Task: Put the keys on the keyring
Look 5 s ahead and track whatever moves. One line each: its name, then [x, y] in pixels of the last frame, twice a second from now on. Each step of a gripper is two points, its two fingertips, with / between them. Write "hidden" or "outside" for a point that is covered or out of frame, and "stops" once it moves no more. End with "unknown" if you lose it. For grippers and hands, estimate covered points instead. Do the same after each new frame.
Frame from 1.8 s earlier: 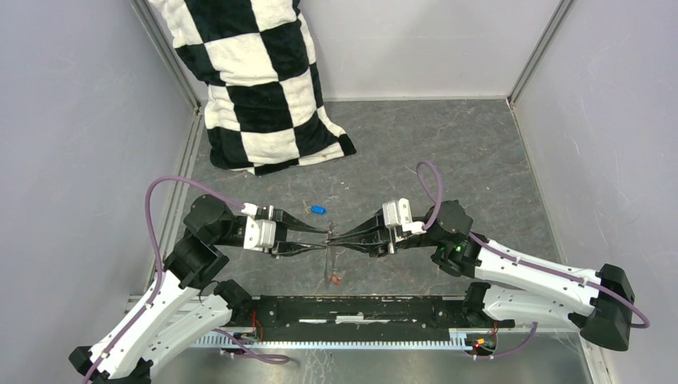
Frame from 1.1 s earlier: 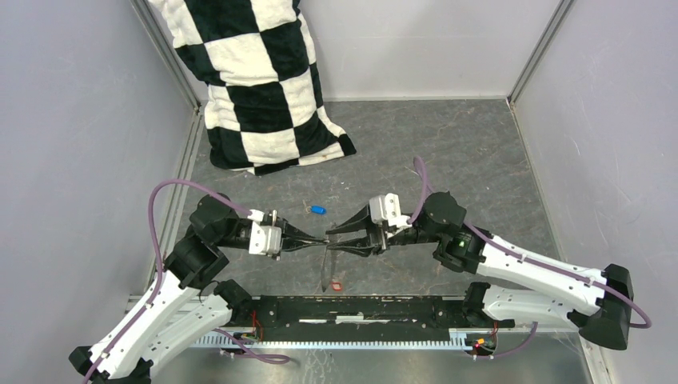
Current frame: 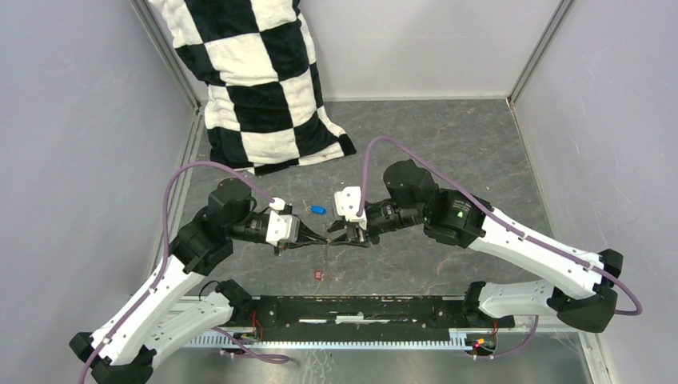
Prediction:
large metal keyring: [326, 257] [327, 257] [331, 256] [330, 252] [330, 253] [331, 256] [325, 252] [322, 254] [318, 251] [309, 240] [297, 228]
key with red tag: [318, 276] [339, 285] [339, 275] [338, 277] [331, 281] [336, 286] [328, 277] [325, 271] [323, 267] [315, 254] [301, 261]
robot's left gripper: [328, 242]/[328, 242] [328, 239]/[327, 241] [327, 233]/[325, 248] [328, 232]/[328, 247] [329, 234]/[329, 241] [329, 238]/[329, 238] [326, 241]/[326, 241] [319, 238]/[319, 238] [315, 235]/[315, 235] [307, 229]/[307, 229] [294, 211]/[294, 211]
robot's right gripper: [330, 243]/[328, 232] [327, 236]/[327, 236] [332, 242]/[332, 242] [330, 237]/[330, 237] [329, 238]/[329, 238] [326, 237]/[326, 237] [324, 247]/[324, 234] [328, 249]/[327, 226] [328, 250]/[327, 229] [345, 207]/[366, 179] [357, 194]/[381, 177]

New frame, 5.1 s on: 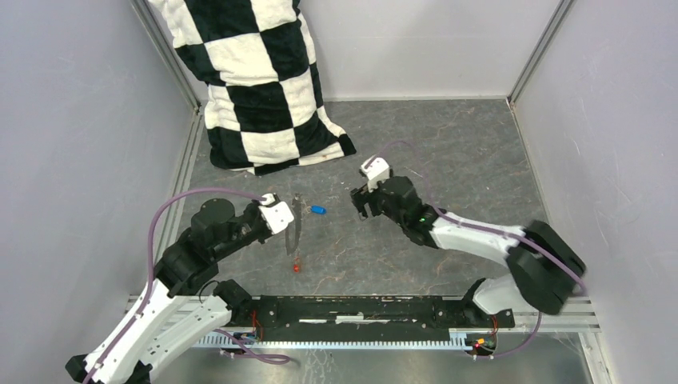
large metal keyring: [293, 225] [282, 227] [286, 225] [286, 229] hidden [303, 234] [319, 232] [322, 230] [323, 227] [328, 227] [329, 227]
key with red tag: [297, 266] [289, 254] [297, 232] [293, 257] hidden [312, 257] [322, 257] [325, 258] [325, 256] stops
key with blue tag: [317, 210] hidden hidden hidden [338, 233] [339, 235] [333, 232] [329, 227] [325, 222] [329, 221] [331, 219]
robot's left gripper: [290, 207]/[290, 207] [276, 210]/[276, 210] [276, 208]/[276, 208] [281, 210]/[281, 210] [289, 214]/[289, 214] [304, 221]/[304, 221] [315, 220]/[315, 220] [318, 217]/[318, 217] [321, 215]/[321, 215] stops
robot's right gripper: [353, 200]/[374, 185] [305, 209]/[317, 196] [306, 209]/[310, 205] [321, 214]/[321, 214] [336, 228]/[336, 228] [338, 228]/[338, 228] [331, 227]/[331, 227] [326, 218]/[326, 218] [325, 214]/[325, 214] stops

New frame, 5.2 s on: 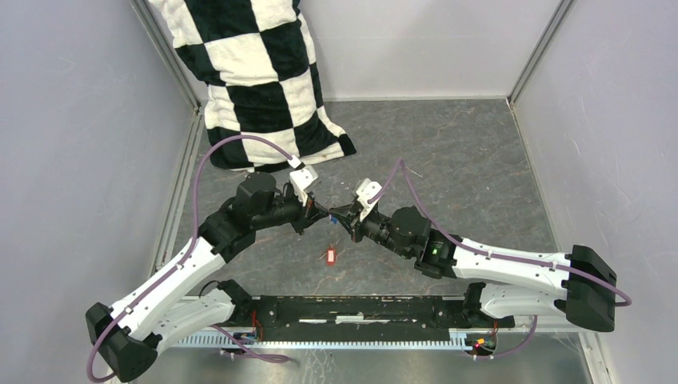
large metal keyring: [329, 227] [331, 226] [331, 227] [332, 228] [333, 229] [332, 228] [332, 227] [333, 228] [330, 227] [322, 224] [312, 220]
key with blue tag: [333, 219] [335, 216] [334, 217] [334, 218] [334, 218] [334, 217] [335, 216] [336, 216] [341, 217] [349, 217] [369, 227]
robot's left gripper: [329, 212]/[329, 212] [330, 210]/[330, 210] [330, 213]/[330, 213] [329, 213]/[329, 213] [329, 215]/[329, 215] [329, 215]/[329, 215] [327, 216]/[327, 216] [326, 215]/[326, 215] [328, 210]/[328, 210] [325, 211]/[325, 212] [287, 194]/[305, 212]
robot's right gripper: [330, 209]/[330, 209] [334, 207]/[334, 207] [335, 206]/[335, 206] [333, 210]/[333, 210] [332, 209]/[332, 209] [334, 208]/[334, 208] [335, 206]/[335, 206] [336, 207]/[336, 207] [340, 210]/[340, 210] [346, 210]/[346, 210] [371, 216]/[371, 216]

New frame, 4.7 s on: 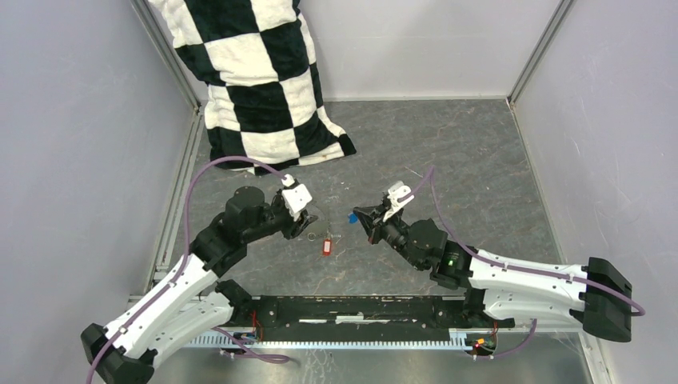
large metal keyring: [319, 223] [308, 218] [305, 216] [305, 216] [308, 217] [310, 218] [316, 218] [327, 213] [332, 225] [332, 235] [332, 237]
key with red tag: [327, 245] [327, 245] [327, 245] [327, 245] [328, 246] [329, 248] [329, 250] [334, 243] [339, 246] [334, 259] [332, 262]
key with blue tag: [353, 217] [377, 233] [378, 245] [378, 245] [378, 245] [378, 245] [378, 245] [378, 245] [378, 245] hidden hidden
robot's left gripper: [310, 204]/[317, 215] [282, 196]/[301, 212] [279, 197]/[296, 201] [282, 200]/[293, 200] [287, 199]/[290, 199] [290, 200]/[290, 200] [305, 193]/[305, 193] [326, 186]/[326, 186] [336, 205]/[336, 205] [336, 223]/[336, 223] [338, 222]/[338, 222]
robot's right gripper: [355, 208]/[355, 208] [377, 226]/[377, 226] [376, 225]/[377, 224] [375, 223]/[377, 222] [374, 223]/[376, 223] [374, 224]/[375, 223] [373, 220]/[373, 220] [353, 218]/[364, 207] [340, 230]/[349, 212] [339, 232]/[343, 216] [335, 228]/[337, 222]

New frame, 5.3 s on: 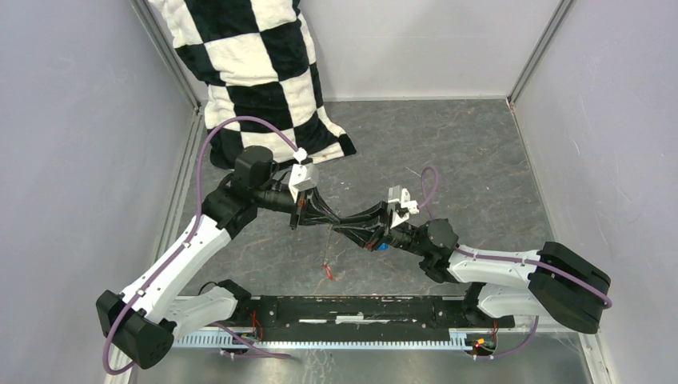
large metal keyring: [334, 238] [335, 234] [340, 235] [343, 232] [342, 234] [340, 235] [342, 234] [343, 234] [346, 231] [336, 221] [319, 216]
key with red tag: [328, 270] [369, 247] [373, 247] [354, 239] [347, 251] [340, 263] [341, 241] [343, 249] [349, 258] [342, 257] [322, 249]
robot's left gripper: [340, 222]/[340, 222] [343, 218]/[343, 221] [343, 215]/[341, 232] [341, 215]/[341, 224] [341, 221]/[341, 226] [340, 226]/[340, 226] [335, 225]/[335, 225] [337, 230]/[337, 230] [345, 213]/[345, 213] [341, 208]/[341, 208] [311, 195]/[311, 195]
robot's right gripper: [333, 224]/[333, 221] [337, 220]/[337, 220] [344, 219]/[344, 219] [346, 219]/[346, 219] [340, 224]/[340, 224] [340, 228]/[340, 226] [349, 231]/[352, 217] [350, 230]/[353, 217] [356, 216]/[361, 203] [349, 211]/[355, 191] [370, 221]/[382, 210]

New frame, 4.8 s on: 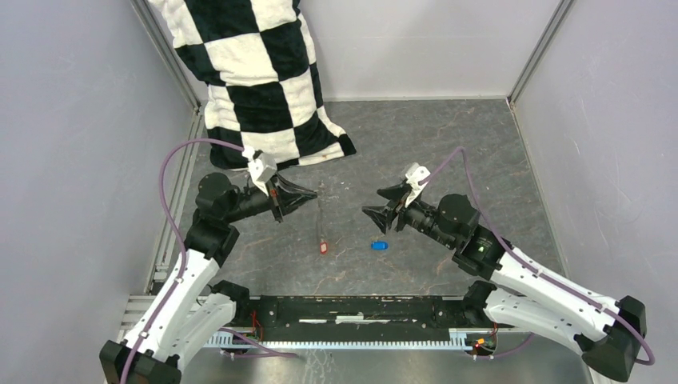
large metal keyring: [320, 212] [316, 223] [310, 216] [310, 217] [310, 218] [309, 221] [311, 230] [312, 236] stops
key with red tag: [323, 247] [321, 252] [315, 242] [316, 241] [316, 242] [316, 244] [317, 255] [318, 263] stops
key with blue tag: [378, 245] [378, 245] hidden hidden hidden hidden [347, 240] [331, 240] [319, 240] [315, 234] [314, 232]
robot's left gripper: [317, 194]/[317, 194] [310, 202]/[310, 202] [309, 205]/[309, 205] [308, 205]/[308, 205] [306, 205]/[306, 205] [305, 208]/[305, 208] [306, 215]/[306, 215] [308, 221]/[308, 221] stops
robot's right gripper: [363, 207]/[377, 191] [375, 242]/[385, 236] [370, 244]/[378, 240] [370, 239]/[375, 236] [371, 240]/[374, 238] [369, 236]/[369, 236] [348, 236]/[348, 236] [324, 234]/[324, 234] [315, 230]/[315, 230] [312, 225]/[312, 225] [309, 223]/[309, 223]

